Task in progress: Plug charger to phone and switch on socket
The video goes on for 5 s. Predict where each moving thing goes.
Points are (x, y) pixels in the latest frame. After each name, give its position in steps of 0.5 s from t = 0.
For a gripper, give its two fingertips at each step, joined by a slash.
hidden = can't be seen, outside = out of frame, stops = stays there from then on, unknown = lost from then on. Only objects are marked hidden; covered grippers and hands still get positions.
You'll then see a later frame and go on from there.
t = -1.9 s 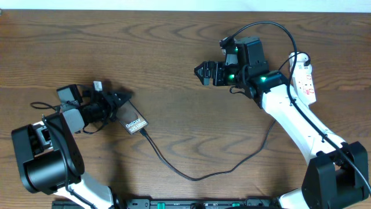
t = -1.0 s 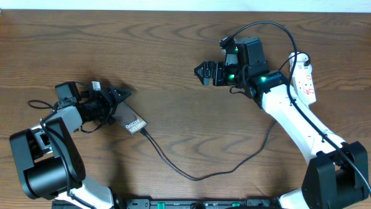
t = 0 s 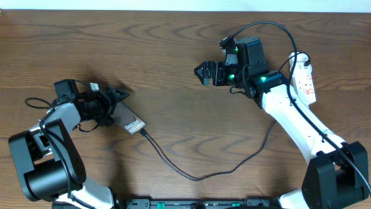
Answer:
robot's left gripper: (120, 113)/(127, 96) (118, 117)/(126, 99) (117, 120)/(125, 101) (117, 123)/(125, 104) (116, 127)/(125, 108) (105, 138)/(117, 118) (102, 128)/(115, 110) (104, 105)/(120, 93) (117, 78)/(141, 74) (123, 79)/(147, 76) (123, 81)/(147, 78)
robot's right gripper: (196, 71)/(218, 71) (196, 71)/(218, 71) (196, 71)/(218, 71) (196, 71)/(219, 71) (196, 71)/(219, 71) (196, 71)/(219, 71) (196, 71)/(219, 71) (196, 72)/(218, 72) (235, 46)/(258, 50) (333, 41)/(360, 53) (325, 58)/(347, 64)

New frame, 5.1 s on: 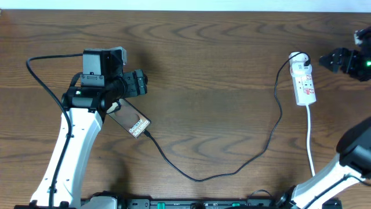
robot's right gripper: (320, 61)/(341, 68) (302, 66)/(319, 72) (291, 72)/(308, 77) (291, 71)/(310, 76) (291, 69)/(308, 75) (291, 68)/(308, 75) (291, 68)/(307, 76) (292, 68)/(308, 78) (295, 72)/(312, 83) (314, 66)/(338, 80) (332, 54)/(360, 70)

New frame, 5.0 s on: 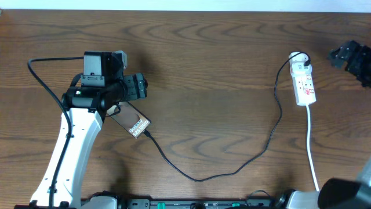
robot's left gripper: (123, 86)/(147, 83) (123, 86)/(147, 83) (123, 86)/(147, 83) (123, 86)/(147, 83) (117, 83)/(142, 80) (106, 82)/(134, 85) (100, 107)/(128, 109) (96, 115)/(122, 114) (92, 121)/(117, 116) stops

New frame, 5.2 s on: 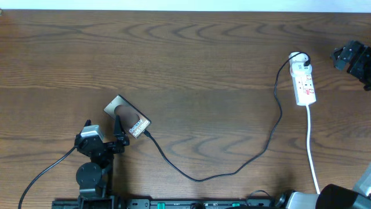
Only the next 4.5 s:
robot's right gripper: (334, 54)/(363, 70) (334, 54)/(363, 70) (331, 34)/(365, 43) (286, 66)/(320, 64) (274, 108)/(306, 106) (272, 119)/(305, 117) stops

